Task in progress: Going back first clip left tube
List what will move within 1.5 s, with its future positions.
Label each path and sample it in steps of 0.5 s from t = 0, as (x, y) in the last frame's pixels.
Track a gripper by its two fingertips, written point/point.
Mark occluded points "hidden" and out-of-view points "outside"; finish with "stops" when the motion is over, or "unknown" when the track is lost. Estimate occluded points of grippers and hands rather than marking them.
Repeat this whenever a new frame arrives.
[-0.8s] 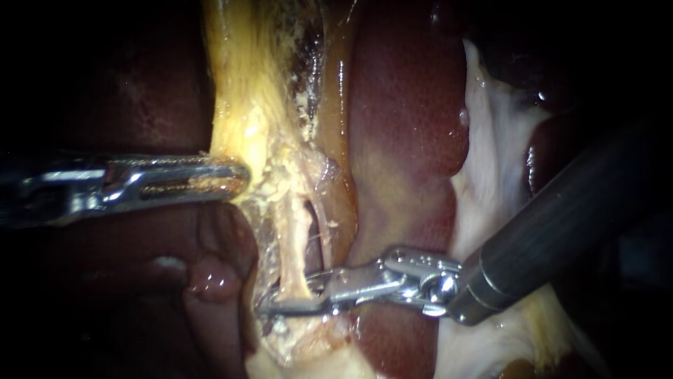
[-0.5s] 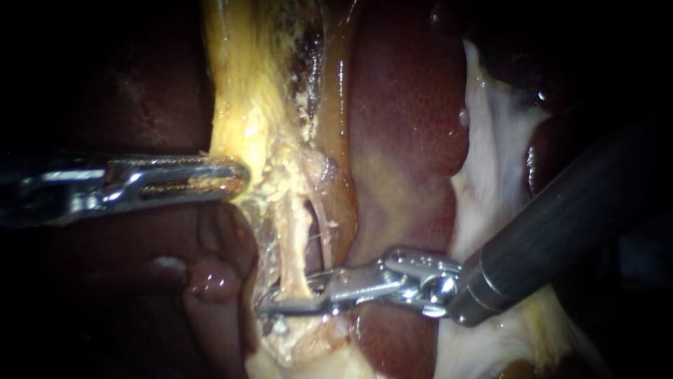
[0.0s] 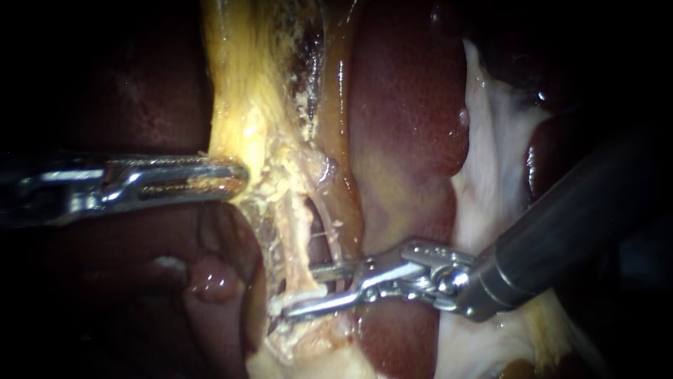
yellow gallbladder tissue: (259, 103) (257, 102) (260, 102) (291, 95)
left gripper: (248, 172)/(243, 187) (245, 169)/(240, 185) (249, 166)/(244, 182) (286, 160)/(282, 175)
right gripper: (282, 315)/(281, 274) (359, 285)/(351, 223) (388, 256)/(382, 187) (387, 256)/(381, 188)

